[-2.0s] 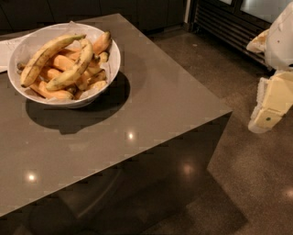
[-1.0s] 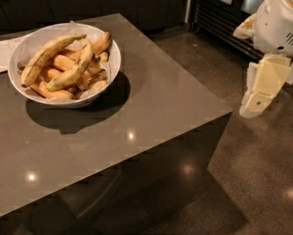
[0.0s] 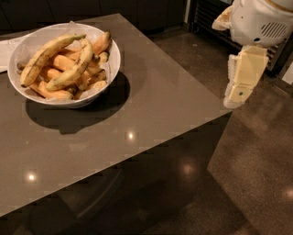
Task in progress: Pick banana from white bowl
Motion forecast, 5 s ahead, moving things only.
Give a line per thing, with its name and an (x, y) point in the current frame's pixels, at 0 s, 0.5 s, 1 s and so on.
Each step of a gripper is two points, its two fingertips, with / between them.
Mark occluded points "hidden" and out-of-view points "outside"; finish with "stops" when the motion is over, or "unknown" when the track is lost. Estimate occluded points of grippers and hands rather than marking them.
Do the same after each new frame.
robot gripper: (230, 105)/(215, 26) (207, 92)/(190, 15) (195, 83)/(174, 8) (184, 78)/(163, 4) (162, 67)/(140, 0) (158, 64)/(135, 0) (147, 58)/(119, 0) (130, 53)/(99, 4) (119, 53)/(93, 17) (111, 55)/(88, 27) (104, 59)/(80, 32)

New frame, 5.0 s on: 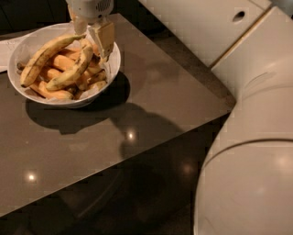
curved spotted yellow banana: (75, 68) (75, 68) (75, 68) (75, 68) (75, 68) (75, 68) (75, 68) (77, 72) (78, 73) (78, 70) (80, 64)
long yellow banana: (46, 54) (46, 54) (46, 54) (46, 54) (46, 54) (46, 54) (46, 54) (49, 56) (50, 57) (51, 58) (53, 61)
robot gripper: (104, 59)/(80, 32) (100, 61)/(75, 38) (97, 64)/(71, 44) (96, 67)/(71, 49) (97, 71)/(72, 53) (100, 74)/(74, 57) (102, 77)/(76, 58) (97, 72)/(83, 63) (97, 72)/(84, 64) (97, 69)/(84, 61) (98, 63)/(85, 53)

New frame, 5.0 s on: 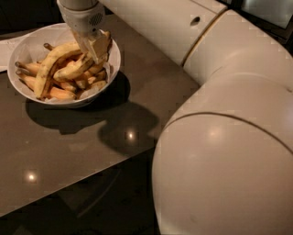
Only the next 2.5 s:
curved spotted yellow banana: (80, 64) (81, 64) (84, 62) (85, 58) (87, 53) (94, 48)
robot gripper: (98, 63)/(85, 53) (100, 64)/(87, 54) (102, 62)/(90, 51) (104, 58)/(92, 46) (107, 54)/(94, 42) (116, 50)/(104, 36)

